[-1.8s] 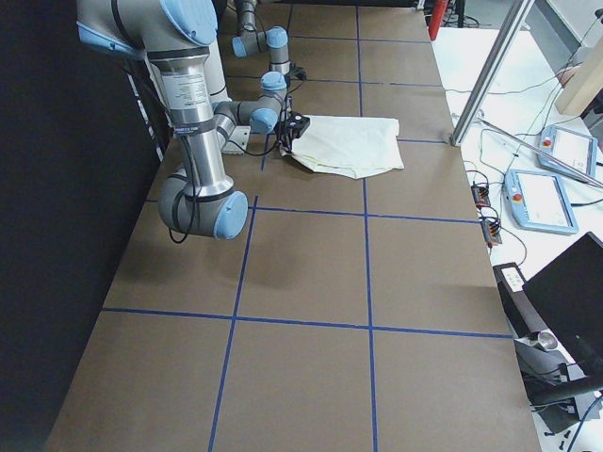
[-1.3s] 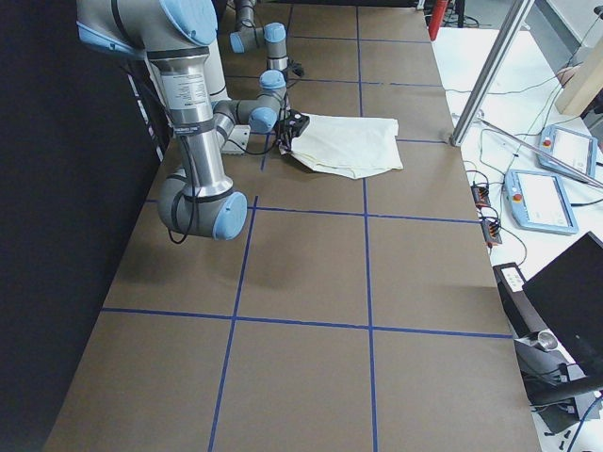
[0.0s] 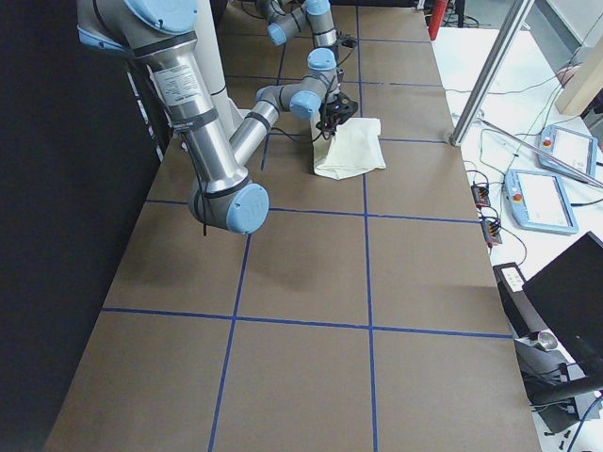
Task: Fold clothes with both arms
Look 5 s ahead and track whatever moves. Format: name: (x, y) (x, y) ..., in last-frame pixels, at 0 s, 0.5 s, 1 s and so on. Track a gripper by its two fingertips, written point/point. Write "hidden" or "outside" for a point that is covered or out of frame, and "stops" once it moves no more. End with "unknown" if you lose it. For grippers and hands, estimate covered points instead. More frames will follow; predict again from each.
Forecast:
cream cloth garment: (345, 142) (349, 145) (352, 147) stops
robot's left gripper: (336, 93)/(336, 93) (351, 101)/(351, 101) (356, 104)/(356, 104) (359, 107)/(359, 107) (364, 108)/(364, 108) (371, 112)/(371, 112) (366, 101)/(370, 102) (351, 107)/(351, 107) (341, 115)/(341, 115) (334, 120)/(334, 120) (315, 124)/(315, 124)
robot's right gripper: (332, 133)/(331, 134) (355, 137)/(354, 138) (362, 145)/(361, 146) (366, 150)/(365, 151) stops

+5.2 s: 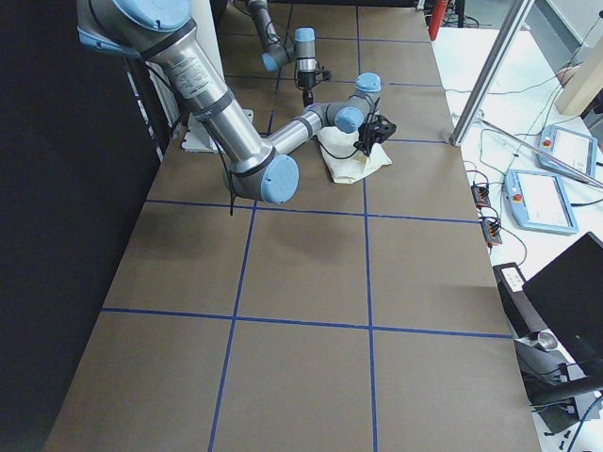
cream cloth garment: (352, 150) (352, 150) (352, 150) (351, 150) (359, 152) (367, 155) stops
robot's left gripper: (310, 119)/(310, 119) (317, 114)/(317, 114) (325, 120)/(325, 120) (327, 121)/(327, 121) (328, 121)/(328, 121) (330, 120)/(330, 120) (346, 126)/(347, 126) (349, 131)/(350, 131) (348, 130)/(348, 130) (349, 121)/(349, 121) (360, 99)/(360, 99)
robot's right gripper: (369, 153)/(367, 155) (380, 139)/(370, 150) (363, 136)/(354, 147) (354, 150)/(354, 150) (376, 157)/(376, 157) (392, 158)/(392, 158) (396, 154)/(396, 154) (397, 156)/(397, 156) (401, 164)/(401, 164) (415, 175)/(415, 175) (407, 189)/(407, 189)

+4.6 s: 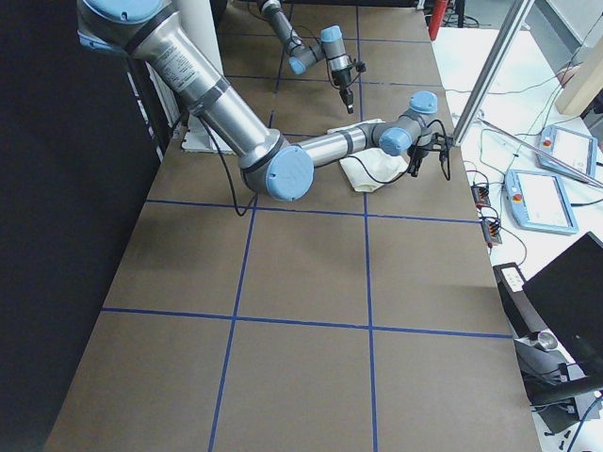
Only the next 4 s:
robot's left gripper: (351, 115)/(351, 115) (363, 91)/(363, 91) (368, 49)/(368, 49) (364, 9)/(364, 9) outside/(342, 1) stops
robot's right gripper: (414, 176)/(414, 176) (403, 199)/(403, 199) (386, 255)/(386, 255) (366, 299)/(366, 301) (345, 292)/(343, 318) (342, 284)/(340, 316) (341, 275)/(341, 306) (340, 280)/(340, 311) (339, 281)/(339, 312)

